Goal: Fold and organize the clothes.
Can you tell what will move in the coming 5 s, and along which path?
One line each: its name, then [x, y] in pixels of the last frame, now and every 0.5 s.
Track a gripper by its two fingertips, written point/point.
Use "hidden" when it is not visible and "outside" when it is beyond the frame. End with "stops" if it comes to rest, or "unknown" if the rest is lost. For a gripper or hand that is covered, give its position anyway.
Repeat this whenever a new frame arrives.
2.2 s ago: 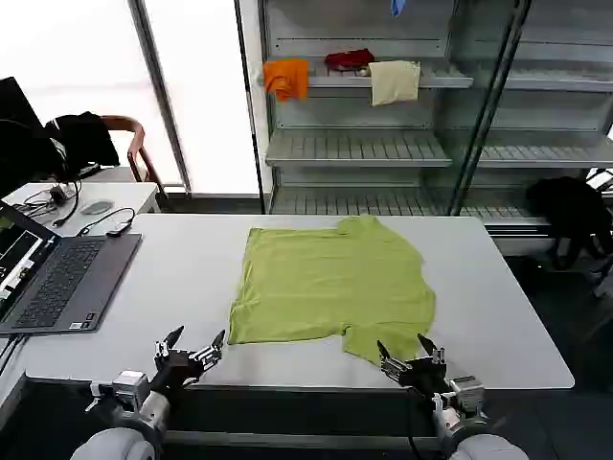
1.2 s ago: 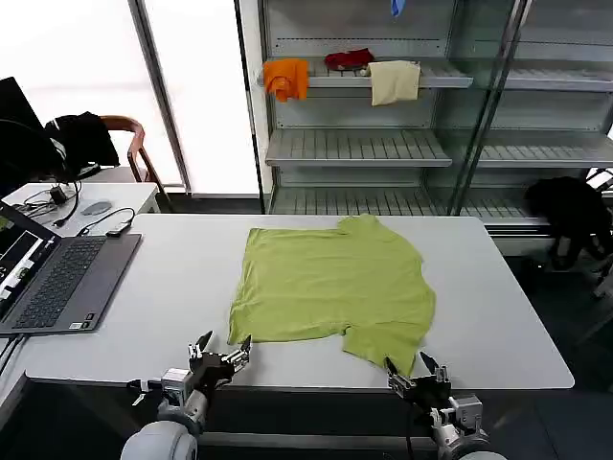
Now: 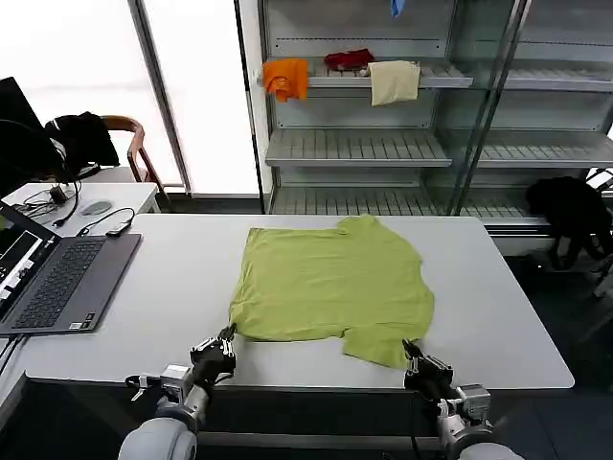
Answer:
robot's left gripper: [233, 323]/[233, 323] [235, 295]/[235, 295] [237, 272]/[237, 272] [239, 276]/[239, 276] [239, 280]/[239, 280] [239, 281]/[239, 281] [241, 281]/[241, 281] [244, 274]/[244, 274] [242, 271]/[243, 271] [243, 276]/[243, 276] [241, 279]/[241, 279]
robot's right gripper: [406, 332]/[406, 332] [408, 296]/[408, 296] [387, 273]/[419, 271] [389, 305]/[422, 300] [393, 329]/[413, 324] [402, 335]/[402, 335] [407, 327]/[407, 327] [416, 298]/[416, 298] [397, 271]/[429, 268] [397, 294]/[429, 289] [404, 309]/[405, 308]

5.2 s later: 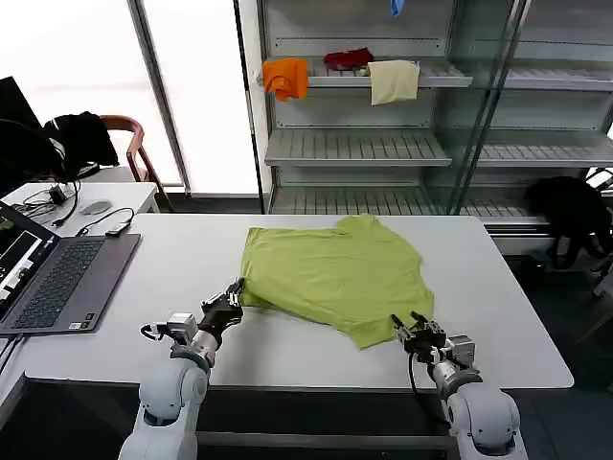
green T-shirt: [338, 276] [338, 276] [337, 274] [336, 271] [334, 267] [333, 264] stops
robot's left gripper: [240, 279]/[240, 279] [240, 279]/[241, 279] [239, 273]/[239, 273] [239, 271]/[240, 271] [240, 268]/[241, 268] [240, 264]/[240, 264] [239, 262]/[245, 262] [228, 262]/[256, 261] [229, 271]/[258, 271] [233, 279]/[262, 280] [248, 282]/[249, 282]
robot's right gripper: [402, 311]/[402, 311] [400, 309]/[400, 309] [410, 293]/[410, 293] [413, 275]/[413, 275] [412, 247]/[412, 247] [410, 233]/[410, 233] [405, 235]/[405, 235] [389, 238]/[417, 236] [400, 256]/[429, 254] [409, 279]/[430, 278] [418, 286]/[418, 286]

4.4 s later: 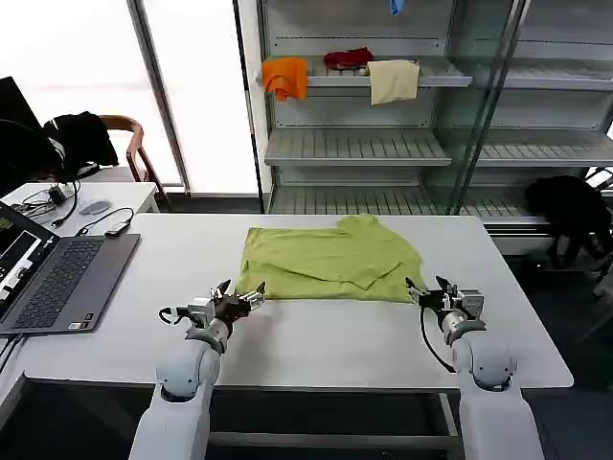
green T-shirt: [331, 263] [331, 263] [334, 263] [332, 268] [321, 285] [313, 304] [307, 318] stops
robot's left gripper: [233, 279]/[262, 280] [247, 281]/[247, 281] [252, 287]/[252, 287] [246, 291]/[246, 291] [227, 305]/[227, 305] [207, 328]/[207, 328] [199, 346]/[200, 346] [174, 334]/[209, 337] [183, 289]/[216, 291] [208, 262]/[237, 266] [210, 267]/[234, 271]
robot's right gripper: [407, 275]/[434, 274] [418, 286]/[418, 286] [419, 285]/[419, 285] [419, 290]/[419, 290] [410, 306]/[410, 306] [403, 335]/[403, 335] [388, 355]/[423, 348] [395, 333]/[429, 327] [376, 273]/[408, 269] [350, 250]/[378, 248] [346, 250]/[368, 247]

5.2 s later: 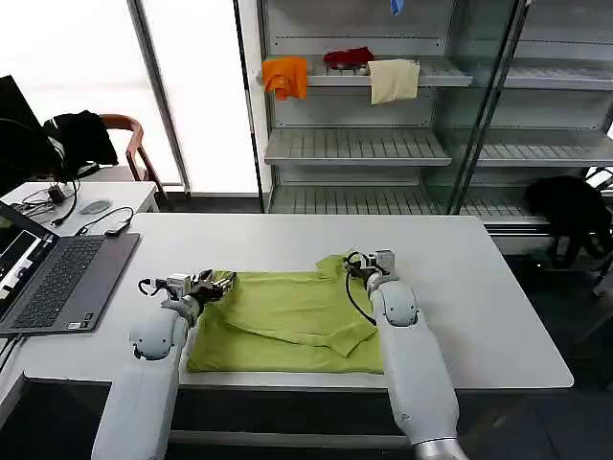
green T-shirt: [306, 320] [304, 319] [303, 319] [303, 322] [303, 331] [305, 336] [306, 337] [306, 339] [308, 339] [310, 339] [301, 336]
robot's left gripper: [217, 269]/[229, 271] [224, 274]/[227, 274] [225, 272]/[225, 272] [223, 268]/[223, 268] [218, 288]/[219, 288] [217, 303]/[218, 304] [207, 305]/[236, 315] [202, 309]/[234, 316] [197, 323]/[229, 323] [214, 333]/[215, 333] [216, 332]/[216, 332]
robot's right gripper: [355, 253]/[357, 253] [352, 259]/[352, 259] [346, 253]/[346, 253] [351, 252]/[351, 252] [371, 286]/[371, 286] [380, 305]/[380, 305] [369, 318]/[402, 312] [393, 307]/[427, 301] [409, 277]/[445, 275] [416, 271]/[453, 270] [419, 273]/[455, 272]

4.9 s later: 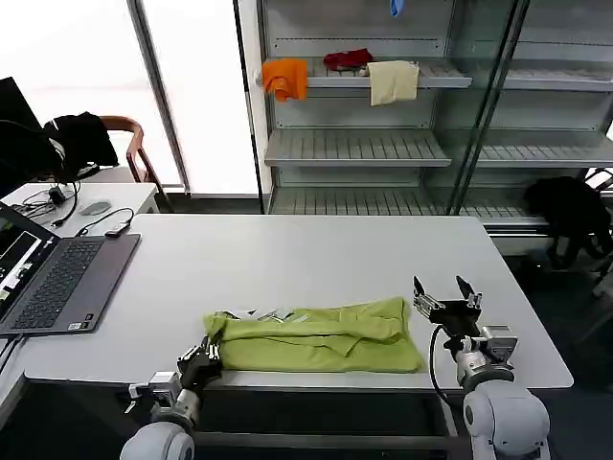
green T-shirt: [312, 338] [254, 329] [211, 320] [216, 320] [231, 320] [231, 325] stops
robot's left gripper: [216, 332]/[216, 332] [193, 311]/[193, 311] [113, 263]/[113, 263] [169, 258]/[170, 258] [244, 280]/[245, 280] [255, 303]/[286, 315] [274, 316]/[305, 330] [224, 292]/[257, 300] [181, 295]/[212, 296] [179, 305]/[210, 305] [198, 311]/[198, 311]
robot's right gripper: [418, 273]/[454, 272] [423, 271]/[460, 270] [424, 274]/[460, 273] [428, 280]/[464, 279] [429, 282]/[465, 282] stops

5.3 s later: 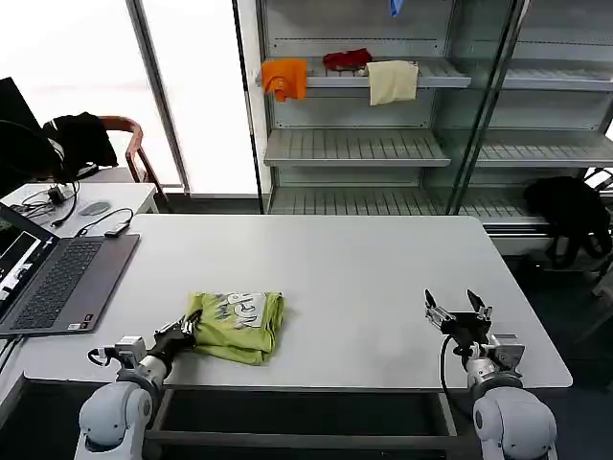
green T-shirt: [232, 326] [205, 317] [192, 311] [179, 304] [198, 307] [224, 312] stops
robot's left gripper: [197, 312]/[198, 312] [177, 299]/[177, 299] [104, 241]/[108, 242] [158, 261]/[164, 265] [240, 285]/[250, 292] [285, 283]/[313, 302] [294, 268]/[324, 285] [223, 264]/[256, 275] [187, 268]/[222, 275] [174, 271]/[210, 277] [174, 274]/[209, 279]
robot's right gripper: [429, 286]/[465, 286] [433, 287]/[469, 287] [430, 289]/[465, 289] [437, 298]/[472, 298] [441, 297]/[476, 298] [433, 293]/[468, 293] [392, 292]/[424, 291] [302, 291]/[330, 288] [251, 305]/[278, 299] [260, 313]/[260, 313] [270, 314]/[270, 314]

